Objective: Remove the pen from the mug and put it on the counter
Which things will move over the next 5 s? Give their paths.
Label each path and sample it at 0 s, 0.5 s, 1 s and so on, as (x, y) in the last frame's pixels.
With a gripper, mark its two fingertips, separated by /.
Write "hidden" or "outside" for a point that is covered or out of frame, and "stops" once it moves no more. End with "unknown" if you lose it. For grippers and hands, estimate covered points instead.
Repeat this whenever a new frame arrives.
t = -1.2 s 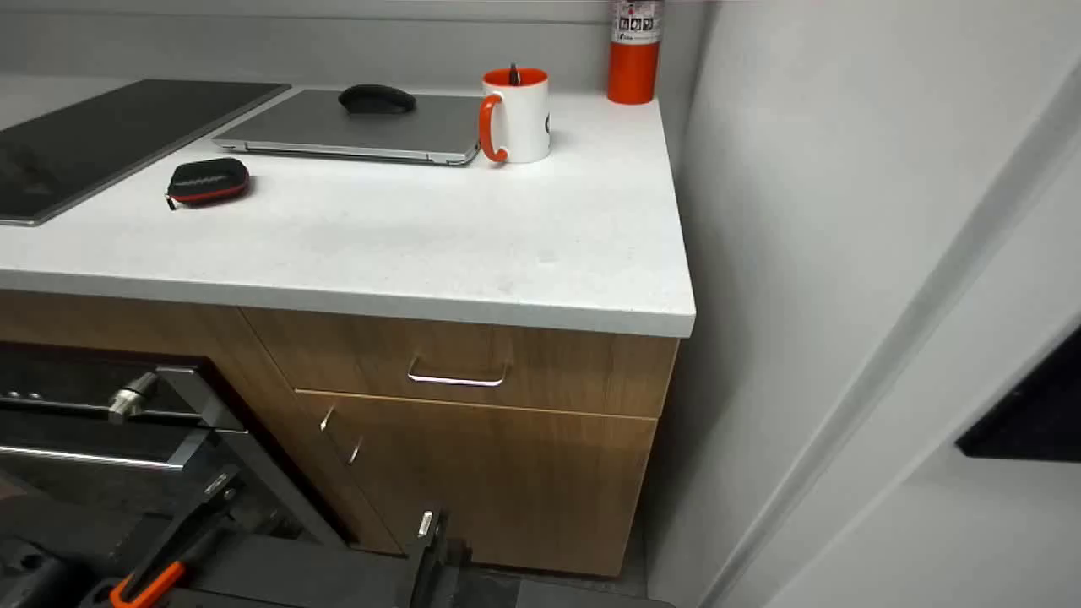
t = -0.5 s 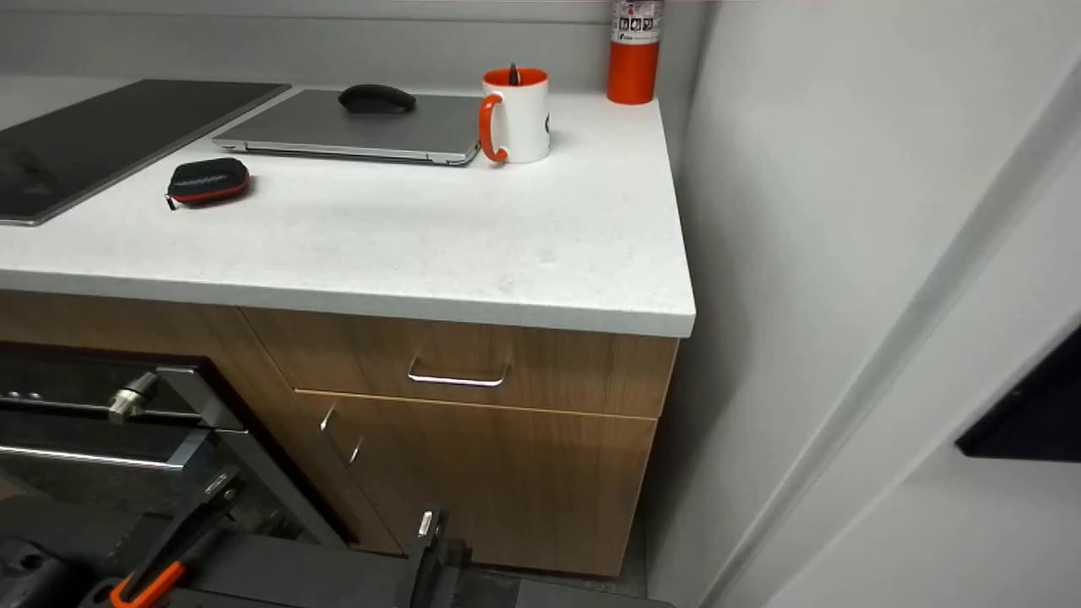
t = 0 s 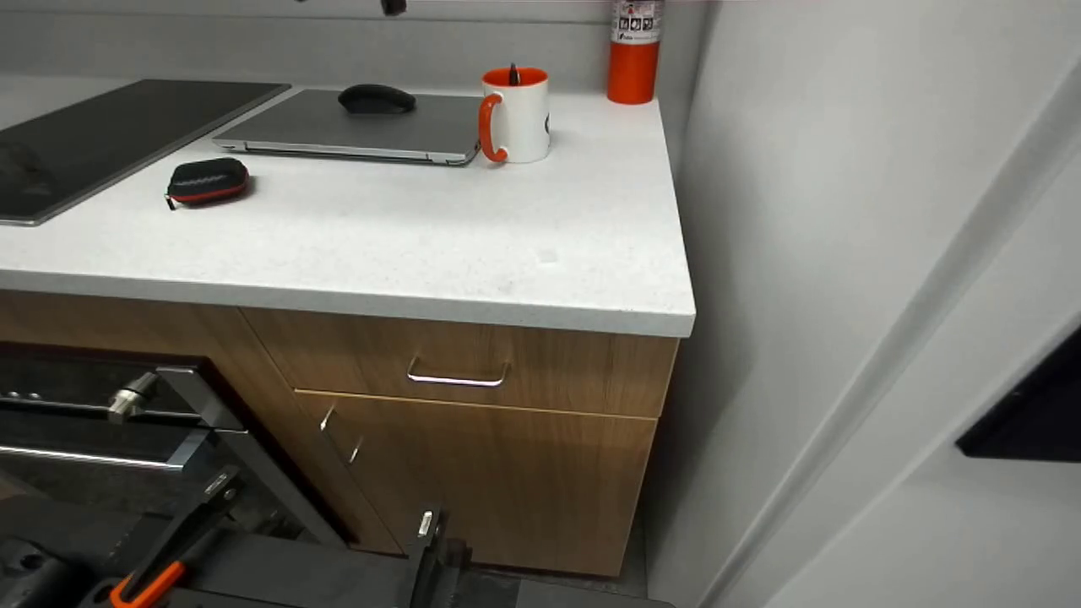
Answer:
black pen: (519, 106) (519, 106) (519, 106) (519, 106) (519, 106) (519, 106) (519, 106) (519, 106) (519, 106) (519, 93) (521, 68)
black robot gripper: (302, 0)/(395, 13) (319, 12)/(405, 27) (372, 24)/(448, 44) (438, 42)/(500, 70) (485, 55)/(536, 84) (508, 54)/(554, 84) (502, 48)/(548, 78) (492, 46)/(536, 76) (497, 63)/(520, 80) (501, 58)/(514, 66) (502, 44)/(512, 49)

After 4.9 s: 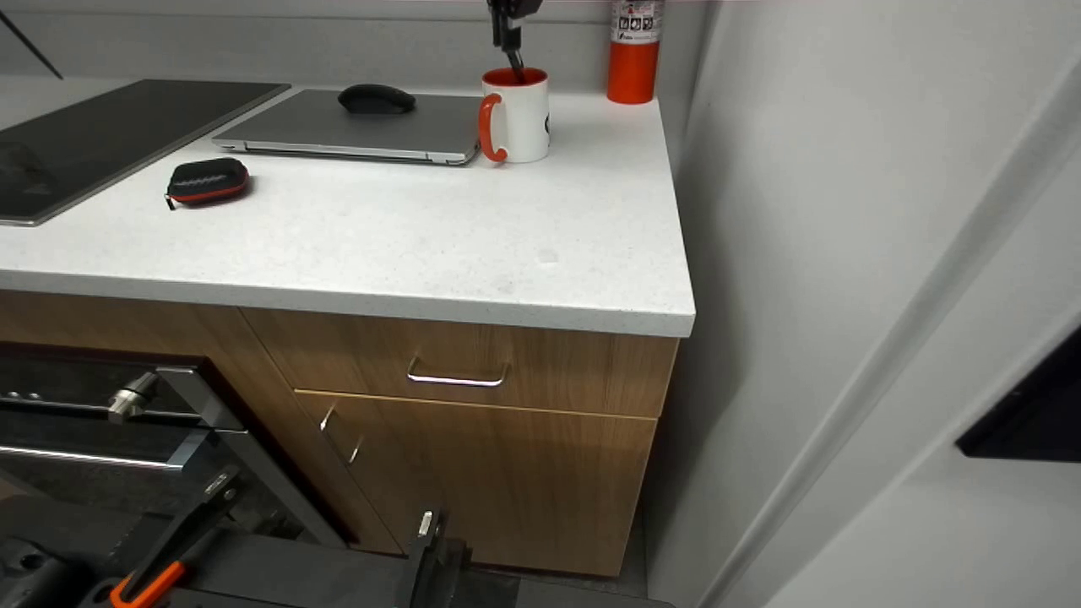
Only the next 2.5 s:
black pen: (520, 78) (527, 5) (525, 94) (522, 143) (519, 167) (516, 191)
black robot gripper: (502, 44)/(512, 49) outside (498, 95)/(510, 98) (492, 108)/(517, 112) (484, 126)/(526, 132) (476, 143)/(535, 151)

